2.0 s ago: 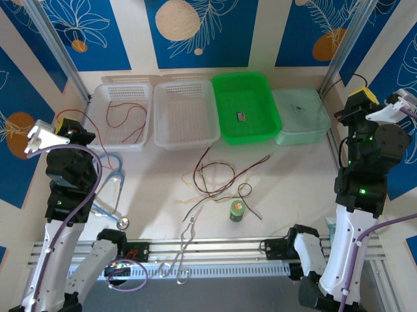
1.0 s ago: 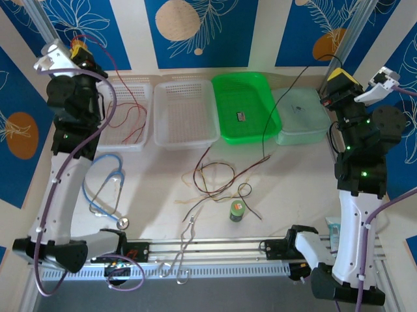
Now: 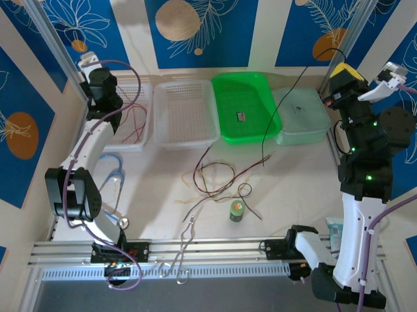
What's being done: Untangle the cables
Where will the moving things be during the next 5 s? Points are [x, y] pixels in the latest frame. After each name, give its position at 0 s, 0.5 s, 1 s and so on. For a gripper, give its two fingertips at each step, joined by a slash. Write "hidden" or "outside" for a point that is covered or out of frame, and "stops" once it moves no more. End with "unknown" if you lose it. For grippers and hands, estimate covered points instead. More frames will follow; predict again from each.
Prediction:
red wire: [125, 112] [127, 118] stops
black wire: [292, 92] [305, 84] [287, 88] [268, 89] [250, 91] [232, 92] [236, 105] [237, 109] stops
robot's left gripper: [87, 70]/[87, 70] [112, 115]/[112, 115] [120, 131]/[126, 125] [107, 112]/[124, 102] [137, 121]/[156, 116] [146, 140]/[165, 135] [148, 149]/[167, 144] [147, 153]/[166, 149] [147, 159]/[167, 155] [149, 182]/[166, 176] [149, 192]/[163, 184]
robot's right gripper: [343, 65]/[343, 65] [334, 62]/[334, 62] [331, 59]/[331, 59] [313, 29]/[313, 29] outside [256, 70]/[256, 70] [256, 109]/[256, 109] [251, 120]/[259, 121] [250, 110]/[264, 110] [220, 165]/[231, 165] [195, 176]/[203, 177]

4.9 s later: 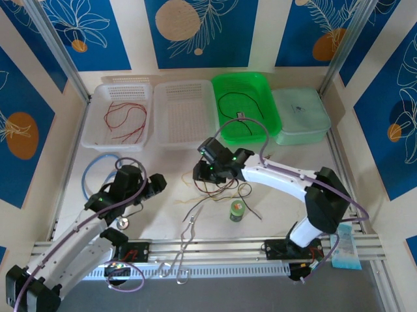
red wire: [222, 174] [222, 174] [223, 174] [226, 174] [227, 174] [225, 174] [225, 172] [233, 157] [238, 146] [229, 150] [228, 148]
black wire: [222, 173] [222, 173] [223, 173] [226, 173] [227, 174] [225, 173] [225, 171] [233, 156] [237, 145] [228, 150] [227, 148]
robot's left gripper: [148, 189]/[163, 181] [150, 194]/[164, 186] [150, 195]/[164, 187] [149, 194]/[164, 186] [149, 192]/[164, 185] [149, 189]/[164, 182] [151, 165]/[167, 160] [161, 131]/[176, 128] [179, 125]/[189, 121] [187, 131]/[194, 127] [198, 126]/[202, 123]
robot's right gripper: [198, 175]/[206, 176] [194, 183]/[200, 182] [191, 183]/[197, 181] [193, 183]/[201, 180] [196, 184]/[202, 181] [200, 181]/[200, 181] [201, 174]/[201, 174] [216, 151]/[216, 151] [225, 144]/[225, 143] [215, 149]/[215, 148] [215, 148]/[216, 148]

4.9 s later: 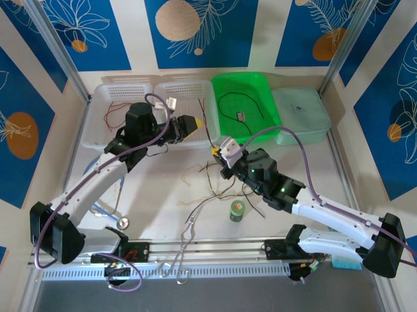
red wire: [228, 148] [228, 148] [229, 148] [223, 149] [218, 148] [214, 147] [214, 146] [214, 146] [213, 145] [212, 143] [203, 135]
black wire: [227, 148] [228, 148] [228, 148] [223, 148] [218, 148] [214, 146] [214, 145] [214, 145] [213, 144] [215, 142] [215, 132]
robot's left gripper: [197, 128]/[201, 124] [200, 122]/[203, 119] [202, 123]/[204, 120] [203, 122]/[203, 121] [203, 122]/[203, 122] [203, 124]/[203, 124] [202, 124]/[202, 124] [201, 124]/[201, 124] [201, 124]/[201, 124] [200, 125]/[200, 125] [182, 112]/[183, 112]
robot's right gripper: [215, 148]/[215, 148] [215, 149]/[216, 149] [215, 150]/[215, 150] [215, 151]/[215, 151] [217, 153]/[227, 144] [225, 120]/[232, 119] [208, 118]/[211, 120] [203, 117]/[205, 119] [203, 116]/[203, 116] [210, 115]/[210, 115] [239, 108]/[239, 108]

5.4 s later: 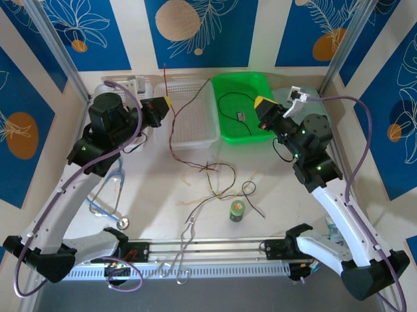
red wire: [180, 132] [182, 131] [184, 131] [185, 131] [185, 132] [194, 118] [178, 98] [164, 96] [155, 110] [147, 116] [136, 133]
black wire: [186, 133] [186, 134] [186, 135] [188, 135] [191, 133] [213, 117] [234, 96] [250, 92] [266, 102] [276, 106] [293, 112]
robot's left gripper: [167, 99]/[167, 99] [170, 99]/[170, 99] [172, 100]/[172, 100] [171, 100]/[171, 100] [171, 101]/[171, 101] [166, 90]/[166, 90] [147, 84]/[147, 84] [112, 90]/[112, 90] [98, 106]/[98, 106] [83, 113]/[83, 113] [78, 138]/[78, 137]
robot's right gripper: [259, 98]/[259, 98] [224, 100]/[234, 103] [189, 101]/[197, 108] [179, 102]/[182, 105] [180, 102]/[180, 102] [222, 82]/[222, 82] [259, 77]/[260, 77] [286, 80]/[286, 80] [315, 83]/[315, 83] [338, 91]/[339, 91] [358, 98]/[358, 98]

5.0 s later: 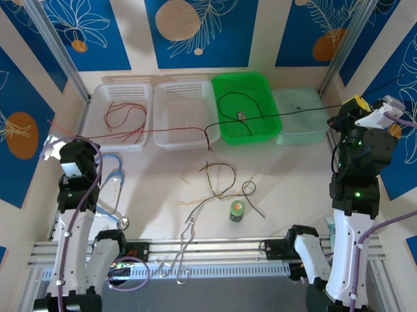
red wire: [136, 133] [131, 156] [123, 135] [112, 83] [105, 71] [102, 67] [120, 99] [126, 117] [125, 121] stops
black wire: [293, 112] [342, 113] [346, 116] [319, 120] [317, 118] [315, 115] [315, 112] [319, 107] [319, 107] [311, 100] [288, 74]
robot's left gripper: [78, 138]/[78, 138] [78, 154]/[78, 154] [86, 120]/[86, 120] [85, 58]/[85, 58] [67, 5]/[67, 5] [80, 25]/[80, 25] [106, 74]/[106, 74] [124, 109]/[124, 109] [122, 126]/[125, 125] [112, 113]/[129, 108] [133, 116]/[149, 111]
robot's right gripper: [358, 98]/[358, 98] [363, 99]/[363, 99] [355, 97]/[355, 97] [346, 96]/[346, 96] [341, 91]/[341, 91] [345, 87]/[345, 87] [345, 79]/[345, 79] [343, 80]/[343, 80] [345, 78]/[345, 78] [340, 71]/[340, 71] [310, 28]/[310, 28]

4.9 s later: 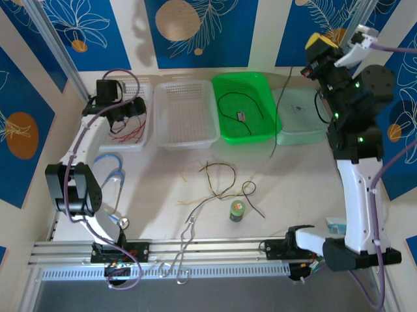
black wire: [291, 75] [275, 70] [258, 66] [250, 94] [246, 115] [244, 118] stops
robot's left gripper: [124, 112]/[141, 107] [156, 127]/[171, 123] [169, 148]/[184, 145] [169, 151]/[184, 147] [169, 153]/[184, 150] [167, 154]/[184, 151] [167, 155]/[184, 153] [170, 165]/[187, 163] [168, 177]/[184, 173] [170, 177]/[184, 172] [173, 174]/[187, 170]
robot's right gripper: [317, 37]/[317, 37] outside/[288, 0] [272, 5]/[272, 5] [253, 79]/[253, 79] [249, 111]/[249, 111] [249, 110]/[260, 113] [250, 87]/[272, 91] [247, 123]/[267, 123] [226, 171]/[234, 170] [213, 179]/[217, 178] [209, 180]/[212, 179]

